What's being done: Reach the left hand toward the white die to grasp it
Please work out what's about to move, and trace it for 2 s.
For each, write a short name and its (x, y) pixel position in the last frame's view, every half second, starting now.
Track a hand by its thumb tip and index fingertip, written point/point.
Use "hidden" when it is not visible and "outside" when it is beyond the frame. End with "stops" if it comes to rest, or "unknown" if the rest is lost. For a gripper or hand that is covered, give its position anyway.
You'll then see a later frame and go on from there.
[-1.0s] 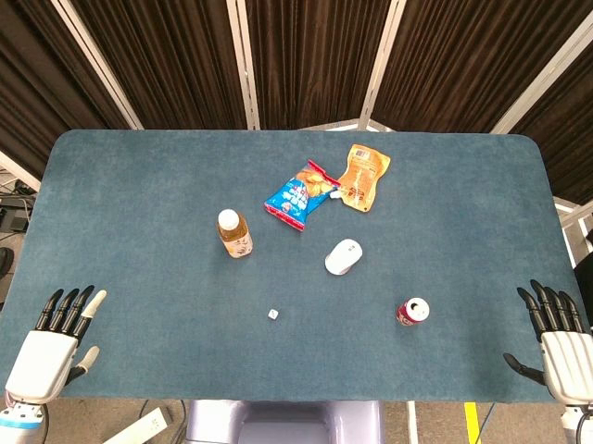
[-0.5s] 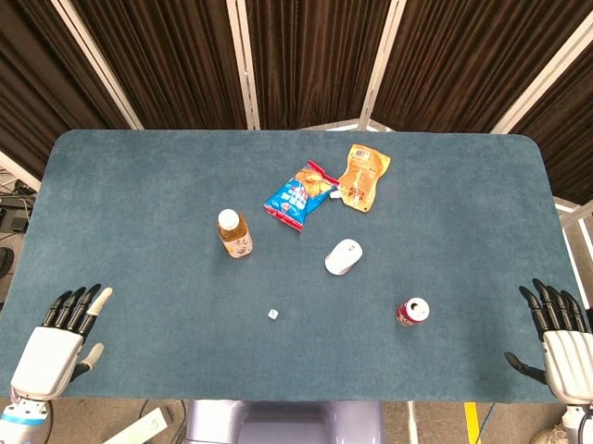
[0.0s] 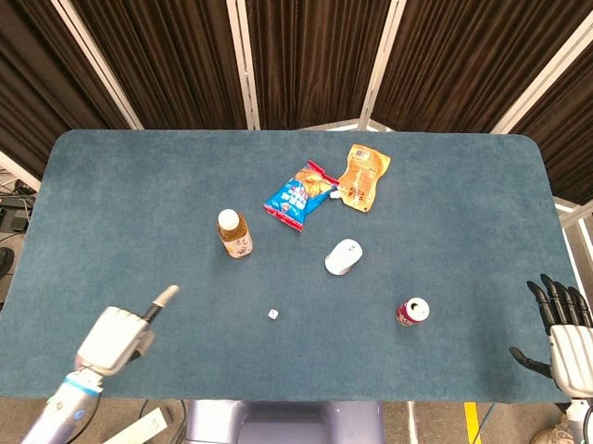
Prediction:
left hand: (151, 334)/(176, 288) (207, 336)/(237, 295) (241, 343)/(272, 307) (244, 350)/(276, 314) (234, 359)/(267, 324)
right hand: (511, 349)/(529, 282) (521, 343)/(544, 276) (528, 344)/(552, 278) (526, 345)/(549, 278) (522, 346)/(544, 279)

